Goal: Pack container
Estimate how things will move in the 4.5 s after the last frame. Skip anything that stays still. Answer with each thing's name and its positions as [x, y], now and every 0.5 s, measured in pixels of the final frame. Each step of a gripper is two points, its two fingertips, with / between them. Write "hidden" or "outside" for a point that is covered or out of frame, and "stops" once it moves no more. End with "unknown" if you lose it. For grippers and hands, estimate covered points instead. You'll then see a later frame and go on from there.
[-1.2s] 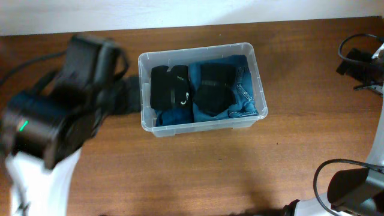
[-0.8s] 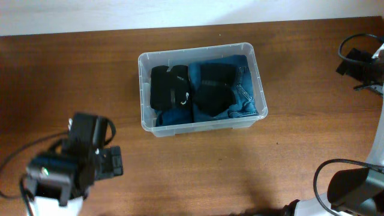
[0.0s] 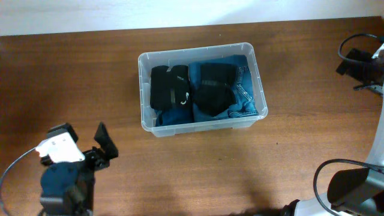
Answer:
robot's left gripper: [66, 138]/[102, 124] [94, 135]/[125, 129] [97, 141]/[128, 137] stops
robot's right gripper: [344, 68]/[375, 86] [344, 68]/[375, 86] [344, 68]/[375, 86] [344, 68]/[375, 86] [344, 68]/[375, 86] [344, 68]/[375, 86] [323, 40]/[358, 49] [284, 94]/[321, 93] [274, 125]/[306, 124] [265, 130]/[296, 126]

